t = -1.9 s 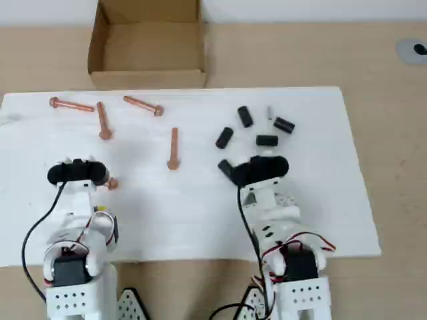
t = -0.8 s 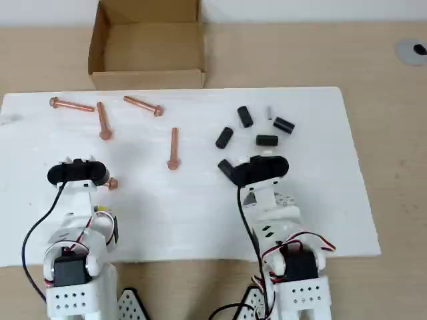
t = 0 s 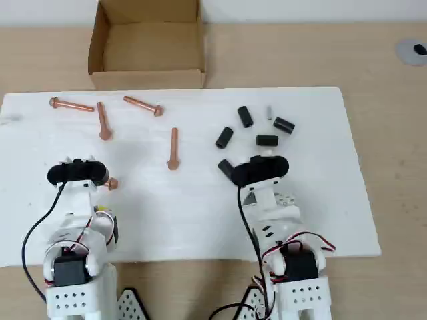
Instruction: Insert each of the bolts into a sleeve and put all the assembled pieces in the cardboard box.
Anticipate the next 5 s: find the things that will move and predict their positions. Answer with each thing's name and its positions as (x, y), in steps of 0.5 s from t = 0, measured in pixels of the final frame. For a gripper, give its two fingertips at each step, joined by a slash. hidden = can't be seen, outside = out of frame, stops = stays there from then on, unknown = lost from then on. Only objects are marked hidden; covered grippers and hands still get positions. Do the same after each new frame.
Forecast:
left gripper: (83, 196)/(91, 196) (83, 196)/(91, 196) (83, 196)/(91, 196) (83, 196)/(91, 196) (83, 196)/(91, 196) (83, 196)/(91, 196) (83, 196)/(91, 196) (83, 196)/(91, 196) (76, 193)/(84, 193) (69, 189)/(77, 188) (45, 162)/(54, 160)

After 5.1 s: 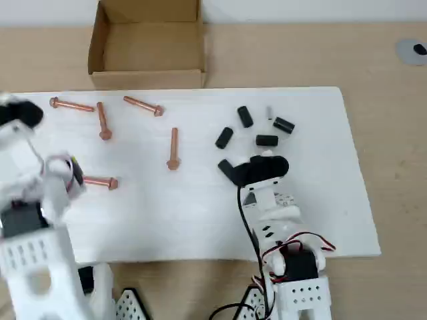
left gripper: (37, 151)/(46, 148) (29, 125)/(39, 123) (37, 126)/(51, 134) (38, 115)/(49, 127) (44, 109)/(53, 125) (49, 105)/(55, 123) (52, 102)/(57, 120) (55, 98)/(58, 117) (56, 97)/(60, 117) (47, 88)/(51, 104) (51, 93)/(54, 108)
right gripper: (254, 189)/(262, 187) (254, 189)/(262, 187) (256, 189)/(264, 187) (274, 163)/(283, 160) (265, 131)/(275, 127) (254, 128)/(266, 121) (243, 129)/(258, 119) (243, 129)/(258, 119) (243, 129)/(258, 119) (239, 129)/(255, 119) (238, 129)/(254, 118)

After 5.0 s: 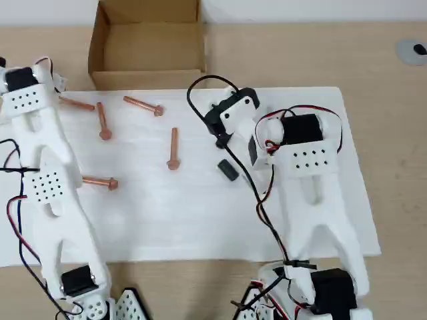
copper bolt: (73, 103) (73, 103) (73, 110) (67, 116) (54, 114) (56, 152) (46, 179) (3, 198) hidden hidden hidden
copper bolt: (103, 122) (103, 122) (103, 123) (104, 128) (101, 140) (87, 159) (83, 148) stops
copper bolt: (144, 106) (144, 106) (144, 106) (142, 112) (137, 130) stops
translucent tape strip: (130, 112) (130, 112) (130, 112) (130, 111) (130, 114) (130, 137) (130, 139) stops
left gripper: (51, 93)/(53, 108) (57, 95)/(57, 111) (65, 102)/(62, 113) (62, 107)/(58, 114) (51, 104)/(48, 108) (49, 143)/(56, 144) (47, 165)/(56, 165) (28, 177)/(41, 179) (17, 203)/(29, 207) (6, 228)/(16, 235) (23, 207)/(35, 216)

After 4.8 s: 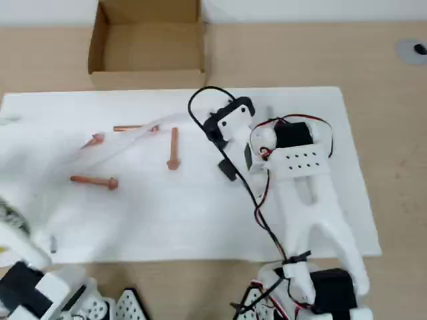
copper bolt: (95, 181) (95, 181) (95, 181) (95, 180) (94, 177) (90, 167) (72, 141) (35, 152) (33, 153) (20, 141) (7, 128)
left gripper: (0, 243)/(8, 252) (57, 152)/(75, 162) (81, 164)/(89, 183) (91, 167)/(97, 185) (97, 167)/(101, 182) (94, 158)/(98, 167) (68, 126)/(77, 128) (27, 139)/(35, 137) (25, 140)/(33, 138) (15, 128)/(19, 125) (4, 116)/(6, 112)
right gripper: (236, 132)/(251, 122) (236, 132)/(251, 122) (236, 133)/(251, 123) (236, 134)/(251, 124) (235, 134)/(251, 124) (234, 134)/(249, 124) (220, 138)/(235, 128) (216, 141)/(231, 129) (218, 147)/(233, 135) (222, 138)/(235, 128) (226, 129)/(237, 121)

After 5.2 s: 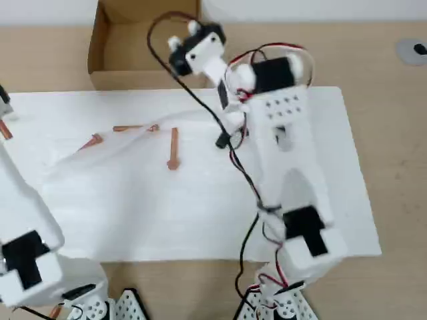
copper bolt: (1, 123) (1, 108) (36, 104) (87, 105) (116, 152) (127, 143) (138, 144) (148, 155) (150, 156) (149, 156) (151, 145)
black sleeve: hidden hidden hidden (165, 178) (159, 179) (157, 176) stops
left gripper: (0, 111)/(0, 107) (0, 109)/(4, 104) (19, 96)/(30, 91) (75, 99)/(89, 93) (106, 145)/(122, 140) (118, 136)/(133, 131) (129, 136)/(144, 133) (138, 144)/(154, 142) (140, 145)/(156, 143) (140, 145)/(156, 143) (142, 133)/(155, 133)
right gripper: (228, 125)/(238, 119) (200, 128)/(211, 119) (187, 190)/(198, 179) (158, 184)/(173, 169) (150, 184)/(166, 169) (148, 181)/(164, 166) stops

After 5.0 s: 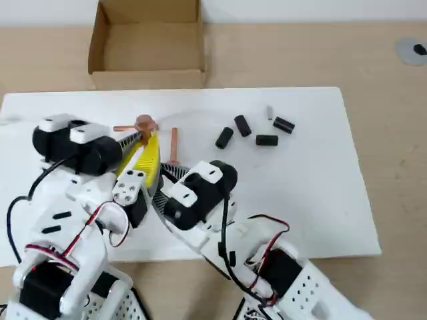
copper bolt: (151, 145) (148, 147) (149, 166) (169, 158) (189, 98) (177, 33) hidden hidden hidden (181, 65) (181, 65)
black sleeve: (157, 174) (155, 175) (157, 173) (170, 159) (189, 101) (178, 35) hidden hidden hidden (185, 69) (185, 69)
left gripper: (142, 133)/(155, 133) (139, 137)/(153, 137) (139, 157)/(155, 157) (123, 158)/(153, 160) (73, 168)/(108, 164) (26, 176)/(62, 163) (29, 178)/(65, 166) (37, 175)/(71, 166) (62, 149)/(92, 150) (75, 132)/(99, 141) (75, 135)/(93, 145)
right gripper: (148, 179)/(164, 164) (147, 181)/(162, 165) (149, 178)/(164, 163) (162, 162)/(177, 148) (179, 102)/(196, 94) (169, 40)/(186, 35) (171, 47)/(189, 42) (176, 51)/(195, 45) (191, 37)/(210, 32) (212, 24)/(231, 19) (247, 17)/(267, 14)

